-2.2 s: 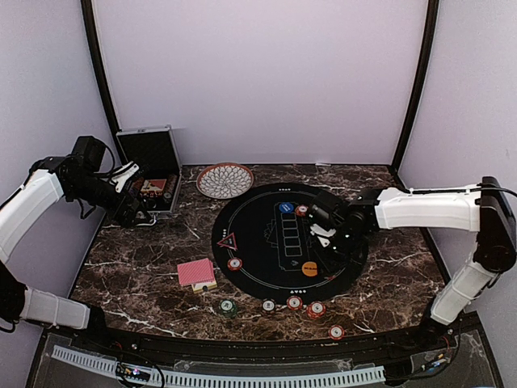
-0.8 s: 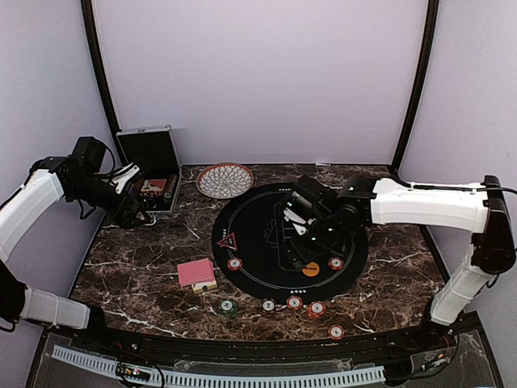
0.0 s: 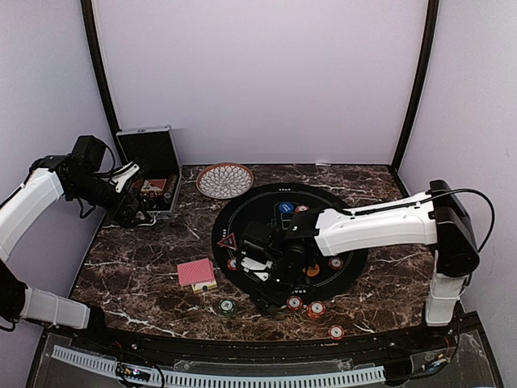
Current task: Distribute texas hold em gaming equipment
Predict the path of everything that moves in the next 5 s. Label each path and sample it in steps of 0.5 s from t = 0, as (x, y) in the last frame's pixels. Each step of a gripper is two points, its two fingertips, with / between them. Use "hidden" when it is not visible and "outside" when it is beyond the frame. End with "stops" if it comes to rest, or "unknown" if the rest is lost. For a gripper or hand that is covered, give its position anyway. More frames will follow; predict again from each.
robot's right gripper: (261, 312)/(279, 290) (263, 316)/(277, 295) (263, 315)/(275, 298) (264, 312)/(273, 300) (263, 309)/(272, 298) (256, 291)/(265, 281) (248, 263)/(258, 255) (246, 262)/(256, 255) (244, 263)/(259, 252) (261, 274)/(278, 258) (262, 309)/(280, 287)

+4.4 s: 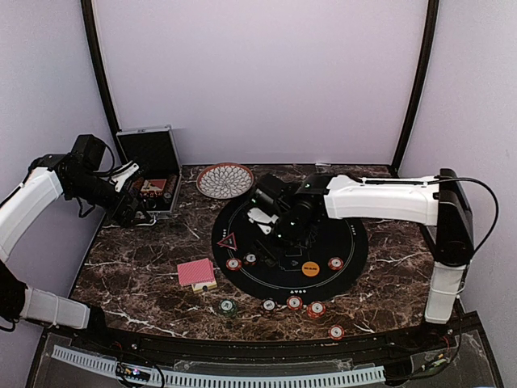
black poker chip stack: (269, 306) hidden hidden hidden hidden hidden hidden hidden hidden (320, 206) (318, 209)
robot's right gripper: (258, 263)/(275, 249) (263, 308)/(281, 286) (261, 315)/(278, 293) (262, 316)/(276, 298) (263, 310)/(271, 301) (264, 311)/(271, 301) (264, 306)/(271, 297) (270, 280)/(278, 272) (306, 222)/(316, 218) (314, 205)/(324, 203) (312, 207)/(326, 205)

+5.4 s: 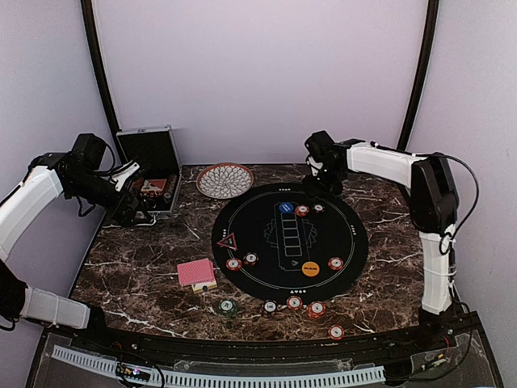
robot's right gripper: (306, 198)/(323, 195) (264, 283)/(283, 262) (262, 310)/(277, 287) (262, 316)/(275, 294) (264, 316)/(272, 301) (266, 314)/(272, 304) (267, 309)/(273, 299) (272, 282)/(280, 273) (282, 281)/(290, 274) (289, 278)/(298, 271) (303, 279)/(313, 272)

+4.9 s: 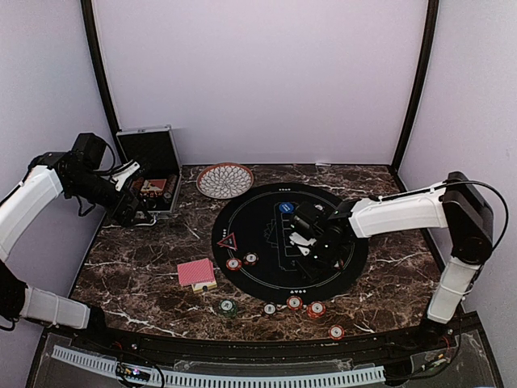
robot's right gripper: (302, 278)/(312, 271) (301, 281)/(313, 273) (294, 274)/(307, 265) (230, 286)/(246, 265) (225, 309)/(235, 286) (226, 322)/(234, 299) (224, 321)/(231, 301) (225, 319)/(230, 303) (225, 316)/(229, 304) (226, 311)/(230, 299) (231, 277)/(237, 266)

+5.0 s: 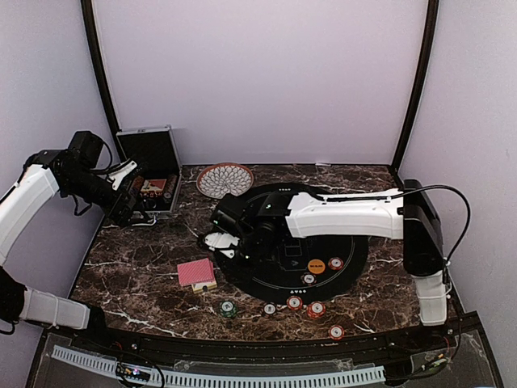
robot's right gripper: (230, 280)/(236, 269) (244, 245)/(252, 237) (247, 248)/(255, 241) (244, 245)/(253, 239) (242, 245)/(254, 237) (234, 245)/(248, 234) (226, 308)/(237, 286) (226, 317)/(236, 295) (225, 318)/(232, 302) stops

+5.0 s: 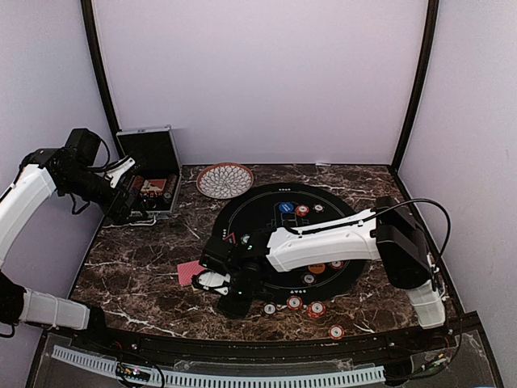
robot's right gripper: (227, 317)/(233, 303) (228, 316)/(233, 304) (228, 312)/(233, 300) (238, 280)/(245, 270) (280, 224)/(290, 218) (312, 219)/(323, 216) (330, 215)/(340, 213) (328, 211)/(339, 210) (327, 210)/(341, 209) (277, 211)/(297, 203) (236, 295)/(249, 274)

